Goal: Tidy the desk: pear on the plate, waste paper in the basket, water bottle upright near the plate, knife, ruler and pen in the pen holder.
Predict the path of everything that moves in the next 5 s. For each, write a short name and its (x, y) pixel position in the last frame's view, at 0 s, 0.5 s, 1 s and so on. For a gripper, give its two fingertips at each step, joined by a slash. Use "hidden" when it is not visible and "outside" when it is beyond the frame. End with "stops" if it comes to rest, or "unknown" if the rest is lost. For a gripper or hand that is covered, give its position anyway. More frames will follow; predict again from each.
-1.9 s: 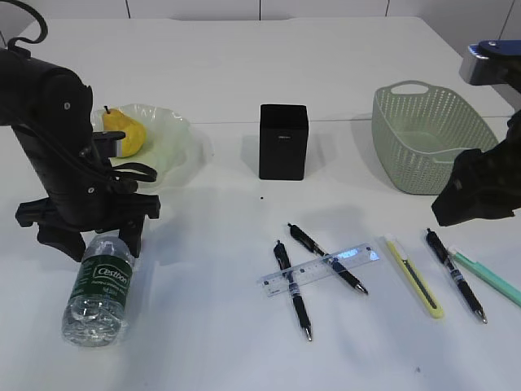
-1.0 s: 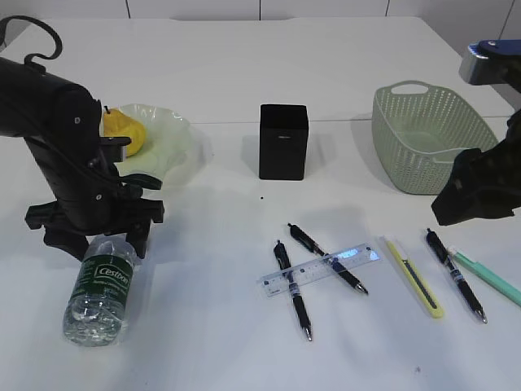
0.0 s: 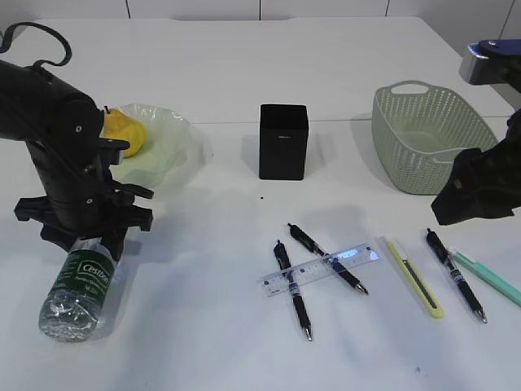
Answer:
clear water bottle with green label: (82, 279) (89, 269) (89, 241) (89, 212) (104, 188) (128, 179) (146, 179) (156, 189) (164, 190) stops
robot's left gripper: (83, 251)/(114, 252) (89, 239)/(120, 240) (77, 203)/(109, 208) (57, 200)/(87, 203) (107, 156)/(132, 164) (130, 166)/(153, 174) (146, 168)/(167, 180) (150, 181)/(171, 192) (162, 175)/(181, 184) (156, 174)/(182, 185) (153, 176)/(181, 188)
robot's right gripper: (442, 214)/(487, 203) (442, 214)/(487, 203) (447, 224)/(492, 213) (453, 239)/(499, 227) (458, 250)/(503, 238) (458, 250)/(504, 239) (458, 249)/(504, 237) (457, 244)/(502, 232) stops

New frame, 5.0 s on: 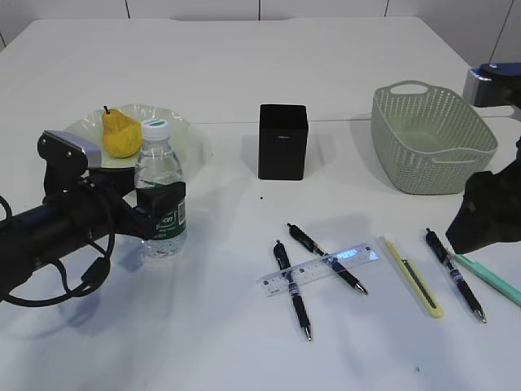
robot's left gripper: (152, 176)/(181, 189) (148, 166)/(181, 181) (139, 126)/(174, 142) (108, 66)/(149, 81) (4, 24)/(50, 29) outside/(19, 114) outside outside outside outside outside
robot's right gripper: (458, 243)/(504, 231) (458, 243)/(504, 231) (458, 243)/(504, 231) (458, 243)/(504, 231) (458, 243)/(504, 231) (458, 243)/(504, 231) (458, 243)/(504, 231) (463, 236)/(506, 229) (438, 198)/(479, 191) (405, 207)/(441, 201) (391, 236)/(424, 229)

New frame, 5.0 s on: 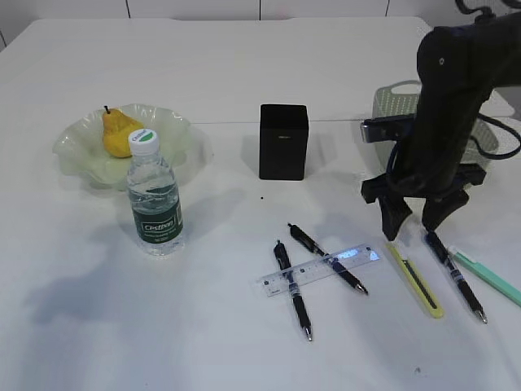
yellow utility knife: (414, 276) (414, 276) (414, 276) (414, 276) (414, 276) (414, 276) (414, 276) (414, 278) (413, 272) (404, 231) (372, 182)
robot's right gripper: (392, 234)/(425, 227) (384, 243)/(415, 237) (379, 237)/(411, 231) (378, 241)/(409, 235) (380, 246)/(408, 240) (385, 245)/(403, 241) (386, 247)/(401, 243) (389, 246)/(398, 244) (390, 246)/(398, 244) (386, 191)/(394, 189) (355, 141)/(363, 140)

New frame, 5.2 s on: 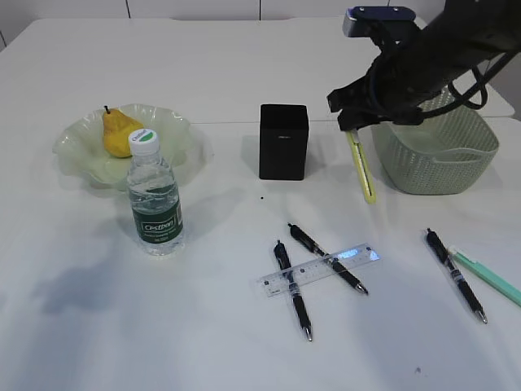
yellow utility knife: (360, 162) (337, 128) (308, 93) (290, 85) (285, 113) (280, 124) (277, 132) stops
robot's right gripper: (344, 123)/(351, 122) (327, 89)/(334, 87) (298, 49)/(305, 48) (286, 46)/(292, 45) (280, 83)/(286, 81) (275, 86)/(290, 83) (276, 64)/(292, 63) (310, 82)/(329, 80) (382, 58)/(406, 53) (432, 134)/(456, 125) (473, 180)/(494, 169)

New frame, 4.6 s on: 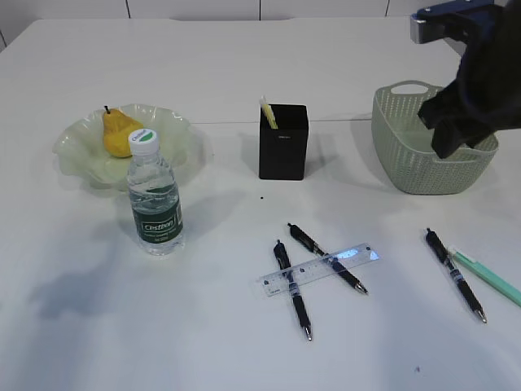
mint green utility knife: (488, 277) (488, 277) (488, 277) (488, 277) (488, 277) (488, 277) (488, 277) (488, 277) (488, 278) (488, 260) (461, 204)
robot's right gripper: (442, 148)/(466, 139) (473, 190)/(493, 178) (481, 224)/(498, 212) (482, 250)/(495, 235) (475, 255)/(488, 241) (474, 267)/(486, 253) (476, 266)/(489, 252) (473, 273)/(486, 260) (475, 274)/(483, 266) (478, 258)/(484, 253) (439, 200)/(446, 196)

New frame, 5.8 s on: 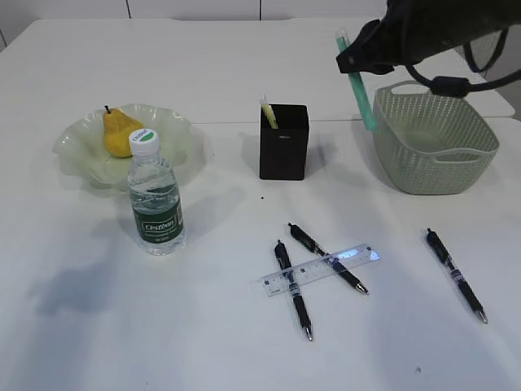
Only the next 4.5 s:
mint green utility knife: (357, 81) (313, 68) (291, 67) (283, 86) (280, 111) (276, 134) stops
robot's right gripper: (342, 65)/(350, 61) (302, 53)/(309, 50) (282, 53)/(289, 51) (277, 81)/(283, 79) (272, 88)/(284, 85) (268, 76)/(282, 74) (284, 64)/(299, 62) (355, 41)/(376, 39) (391, 70)/(415, 70) (430, 201)/(457, 198)

